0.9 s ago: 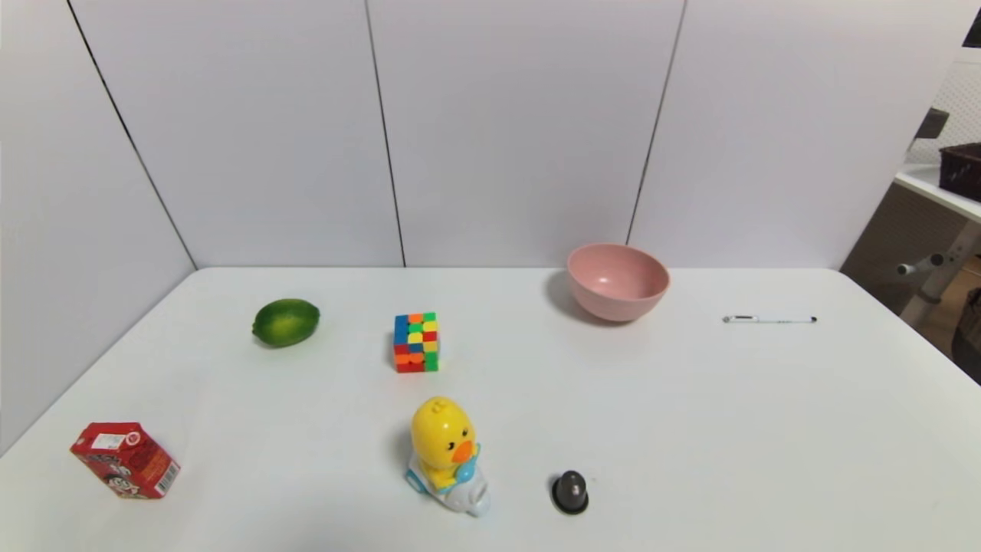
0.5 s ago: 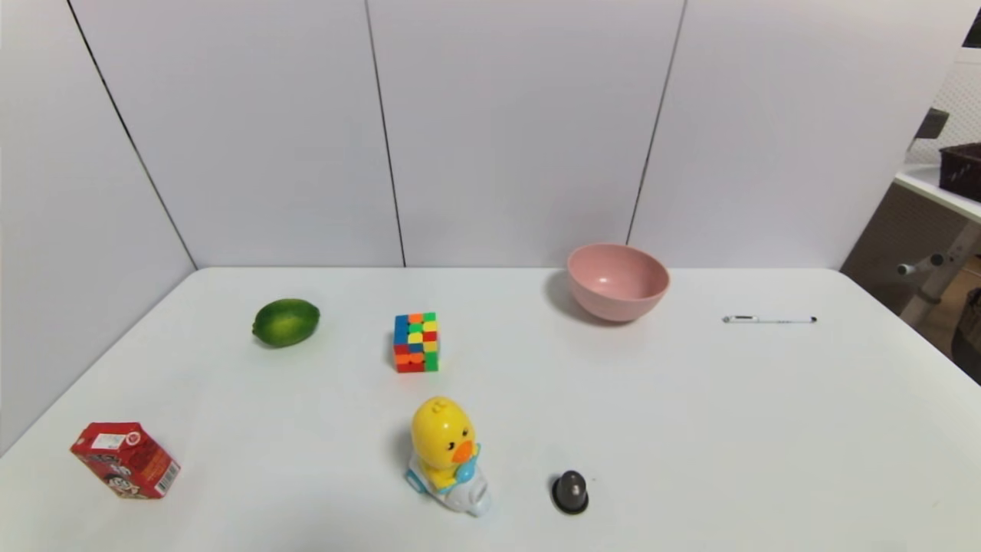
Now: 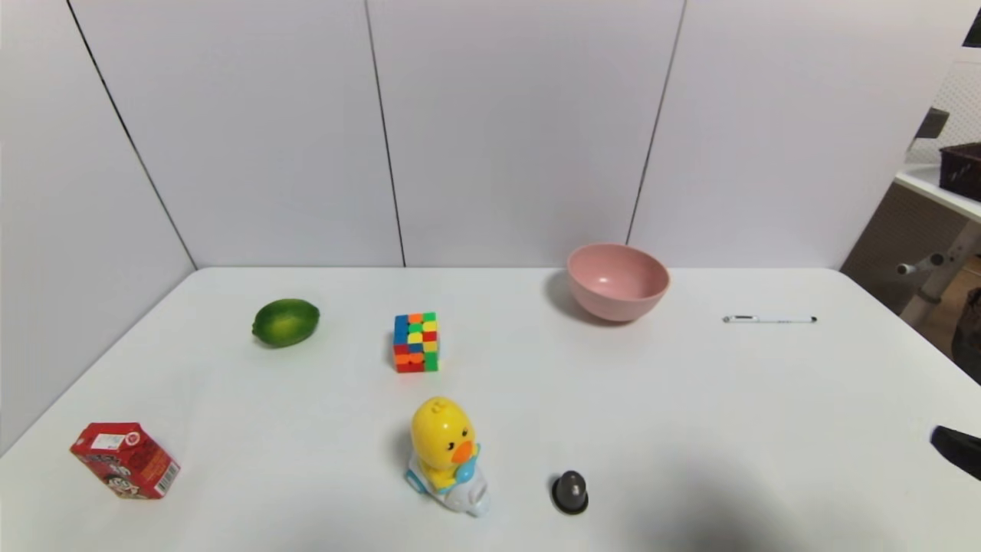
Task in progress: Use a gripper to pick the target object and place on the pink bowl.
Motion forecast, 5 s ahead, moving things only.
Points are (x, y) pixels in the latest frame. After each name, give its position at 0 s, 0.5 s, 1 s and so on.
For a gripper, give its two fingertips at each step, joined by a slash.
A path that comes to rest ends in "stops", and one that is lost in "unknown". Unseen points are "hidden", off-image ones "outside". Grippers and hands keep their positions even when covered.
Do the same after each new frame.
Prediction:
yellow duck toy on scooter: (446, 455) (446, 455) (446, 455) (446, 455) (446, 455) (446, 455) (446, 455) (446, 456) (450, 442) (460, 404) (471, 367)
robot's right gripper: (918, 423)/(957, 333) (615, 436)/(657, 333) (498, 470)/(548, 380) (444, 467)/(499, 382) (426, 516)/(486, 418) (416, 478)/(484, 403) (410, 478)/(479, 409) (407, 468)/(477, 403) (426, 451)/(460, 420) (436, 437)/(449, 425) (451, 379)/(465, 369)

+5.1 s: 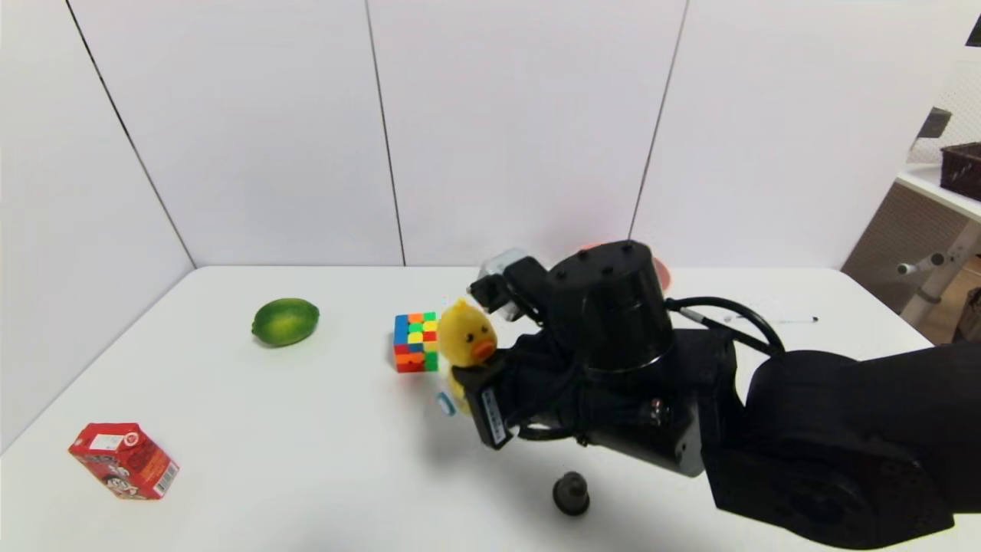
yellow duck toy on scooter: (472, 362) (580, 255) (662, 209) (638, 229) (622, 251) (616, 260) stops
robot's right gripper: (459, 365)/(473, 356) (571, 247)/(583, 244) (652, 206)/(663, 204) (628, 226)/(639, 224) (614, 247)/(624, 245) (603, 254)/(634, 248) (619, 251)/(667, 242) (735, 255)/(812, 243) (911, 382)/outside (970, 511)/outside outside

